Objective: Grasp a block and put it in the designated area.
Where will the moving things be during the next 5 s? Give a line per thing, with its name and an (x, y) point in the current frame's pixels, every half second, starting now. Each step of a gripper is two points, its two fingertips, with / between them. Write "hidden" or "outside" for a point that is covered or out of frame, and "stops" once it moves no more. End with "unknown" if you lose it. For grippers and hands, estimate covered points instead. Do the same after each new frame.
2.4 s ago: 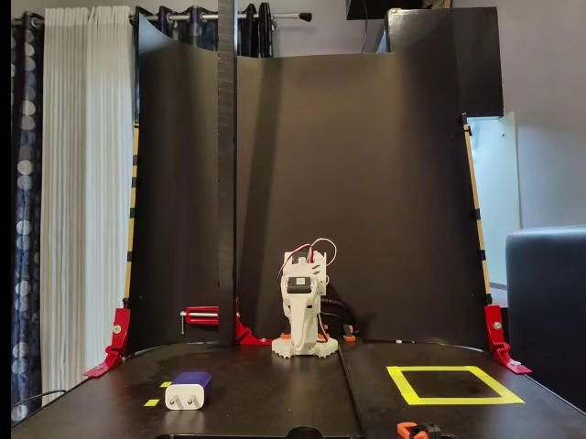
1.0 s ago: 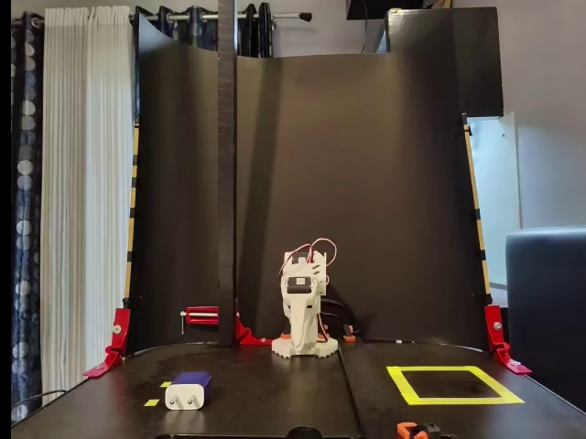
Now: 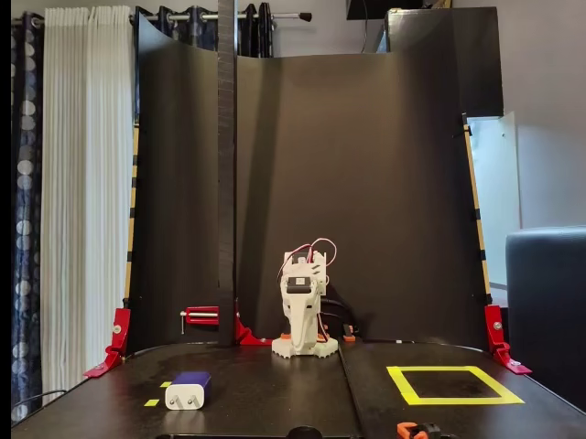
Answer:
gripper: (299, 354)/(299, 354) (296, 341)/(296, 341) (280, 306)/(280, 306) (256, 317)/(256, 317) (221, 332)/(221, 332) (182, 351)/(182, 351) (169, 360)/(203, 364) (168, 372)/(215, 377) (171, 392)/(218, 396) (172, 401)/(219, 404) (171, 405)/(204, 406)

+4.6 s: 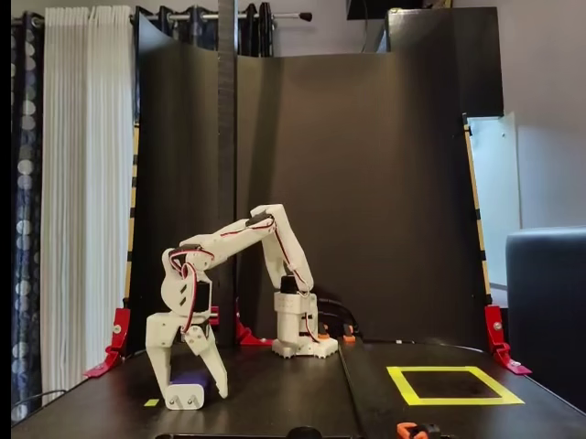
blue and white charger block: (188, 390) (187, 391) (196, 374) (209, 347) (237, 346) (311, 342) (380, 337) (416, 332) (430, 332) (434, 346) (434, 366)
gripper: (172, 401)/(219, 404) (170, 405)/(203, 407) (182, 384)/(214, 385) (193, 358)/(226, 360) (217, 358)/(250, 360) (293, 357)/(328, 357) (365, 353)/(398, 352) (402, 342)/(432, 341) (413, 342)/(441, 340) (417, 361)/(445, 360) (418, 376)/(445, 375)

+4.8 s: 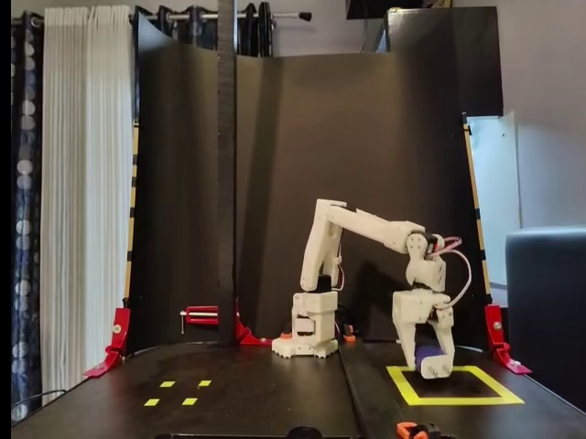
gripper: (417, 372)/(444, 371) (417, 385)/(445, 384) (417, 387)/(444, 386) (414, 386)/(448, 385) (414, 366)/(449, 364) (411, 336)/(446, 332) (411, 336)/(423, 335) (410, 326)/(410, 326) (362, 285)/(362, 285) (313, 257)/(313, 257) (295, 290)/(295, 290)

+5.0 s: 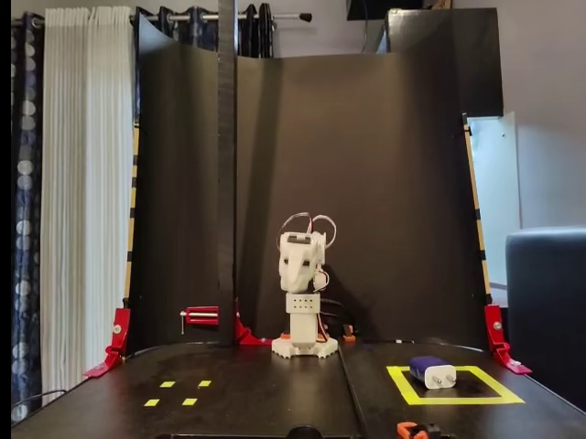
gripper: (295, 290)/(295, 290) (310, 331)/(310, 331) (316, 354)/(316, 354) stops

